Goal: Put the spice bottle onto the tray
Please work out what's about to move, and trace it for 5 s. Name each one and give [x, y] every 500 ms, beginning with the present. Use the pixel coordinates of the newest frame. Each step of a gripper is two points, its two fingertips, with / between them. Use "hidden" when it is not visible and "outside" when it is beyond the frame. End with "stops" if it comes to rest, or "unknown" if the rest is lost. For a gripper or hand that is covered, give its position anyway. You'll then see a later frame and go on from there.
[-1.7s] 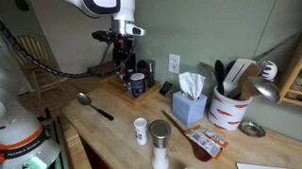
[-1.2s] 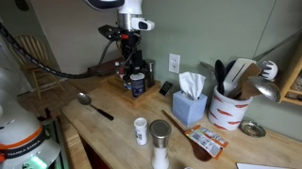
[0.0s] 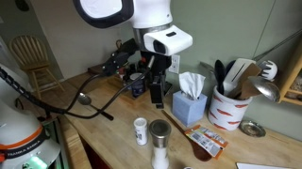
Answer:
white salt grinder with steel top: [160, 145] [160, 145] [160, 145] [160, 145] [160, 145] [160, 145] [161, 145] [162, 141] [154, 124] [142, 104] [136, 93]
gripper: [161, 108]/[163, 90] [160, 115]/[164, 96] [158, 132]/[164, 110] [156, 140]/[164, 117] [156, 145]/[164, 122] [159, 149]/[166, 126] [163, 148]/[168, 133] [164, 144]/[168, 129] [157, 125]/[158, 109] [146, 101]/[142, 90] [140, 87]/[134, 79]

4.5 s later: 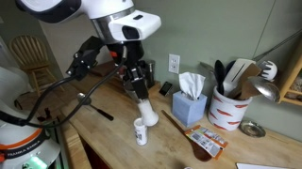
white salt grinder with steel top: [141, 102] [135, 93] [132, 92] [128, 90] [123, 86] [123, 83] [124, 80] [125, 79] [128, 81] [130, 80] [132, 79]
gripper: [146, 99]/[142, 88] [139, 87]/[133, 79] [132, 86]/[125, 79] [132, 86]/[125, 79] [125, 78]/[118, 75] [120, 71]/[112, 70] [123, 67]/[115, 67] [130, 69]/[121, 70] [133, 72]/[124, 72] [135, 71]/[126, 71] [136, 69]/[128, 69]

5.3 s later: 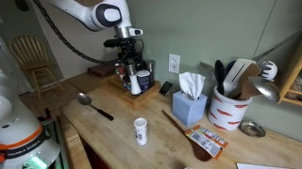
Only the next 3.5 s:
white salt grinder with steel top: [134, 79] [134, 82] [134, 83] stops
gripper: [138, 70]/[130, 70] [139, 74]/[131, 73] [139, 77]/[131, 76] [139, 77]/[130, 76] [142, 74]/[129, 72] [138, 70]/[126, 67] [132, 66]/[120, 60] [126, 61]/[116, 54]

